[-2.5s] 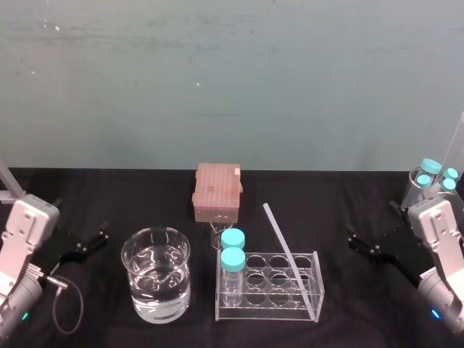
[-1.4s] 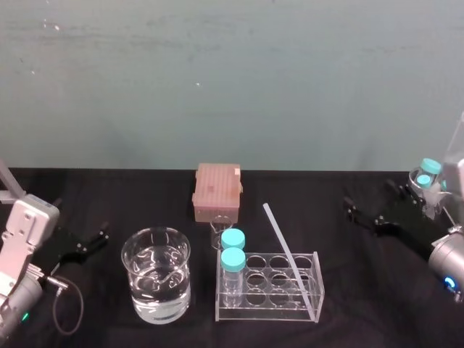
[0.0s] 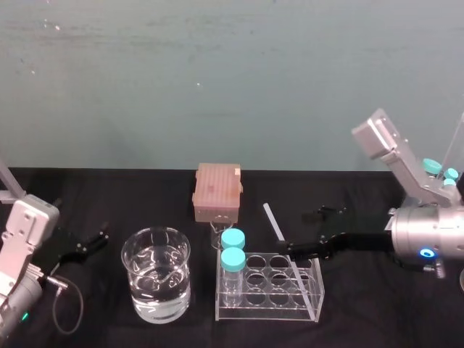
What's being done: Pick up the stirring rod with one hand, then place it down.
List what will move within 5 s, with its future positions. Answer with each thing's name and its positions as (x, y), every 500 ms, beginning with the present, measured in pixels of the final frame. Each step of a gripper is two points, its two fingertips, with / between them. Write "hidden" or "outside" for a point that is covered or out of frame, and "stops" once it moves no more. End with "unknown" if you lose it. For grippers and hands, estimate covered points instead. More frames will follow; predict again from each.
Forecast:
white stirring rod: (290, 262) (290, 262) (290, 262) (290, 262) (291, 261) (291, 261) (295, 230) (311, 174) (331, 132) (326, 137) (323, 140)
robot's right gripper: (275, 245)/(299, 218) (262, 247)/(286, 219) (261, 249)/(285, 221) (263, 245)/(281, 224) (271, 237)/(277, 230) (275, 235)/(277, 232) (283, 203)/(286, 201) (306, 146)/(308, 144) (331, 104)/(334, 103) (325, 110)/(328, 109) (322, 114)/(325, 112)

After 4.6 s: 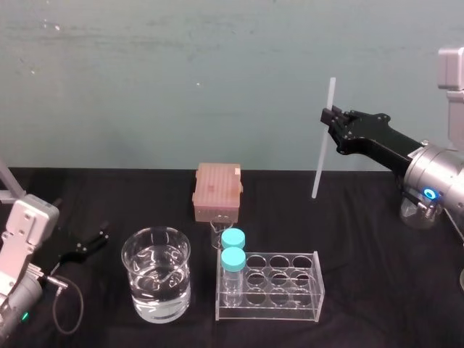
white stirring rod: (325, 138) (323, 140) (323, 140) (323, 140) (323, 140) (322, 139) (321, 136) (319, 149) (316, 183) (314, 217) (311, 231)
robot's right gripper: (324, 111)/(327, 110) (322, 113)/(325, 112) (321, 113)/(324, 112) (321, 113)/(325, 112) (321, 113)/(325, 112) (321, 113)/(325, 112) (321, 113)/(325, 112) (320, 94)/(323, 93) (322, 128)/(325, 126) (311, 194)/(313, 191) (308, 211)/(310, 207)

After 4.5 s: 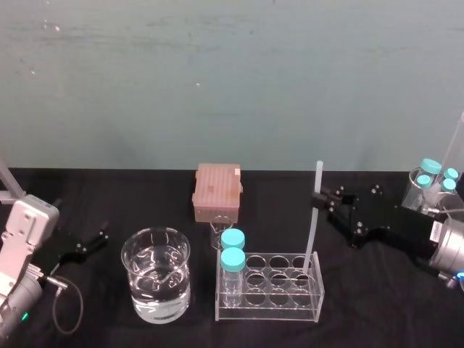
white stirring rod: (314, 217) (311, 231) (309, 242) (307, 251) (304, 256) (300, 259) (297, 262) (302, 257) (306, 255) (304, 260) (304, 262)
robot's right gripper: (311, 194)/(313, 191) (308, 211)/(310, 207) (304, 224)/(305, 221) (302, 230)/(304, 227) (300, 236)/(302, 234) (298, 237)/(302, 231) (291, 243)/(305, 223) (288, 249)/(309, 218) (289, 236)/(310, 205) (297, 168)/(323, 142) (335, 129)/(374, 121)

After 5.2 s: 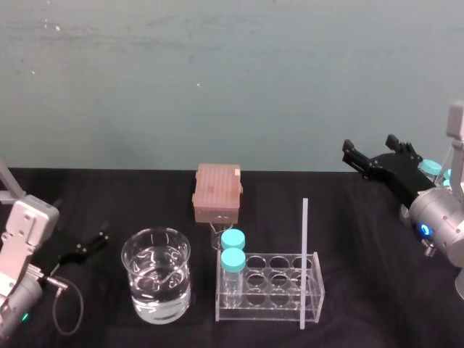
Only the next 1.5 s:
robot's right gripper: (346, 139)/(386, 135) (346, 153)/(386, 150) stops

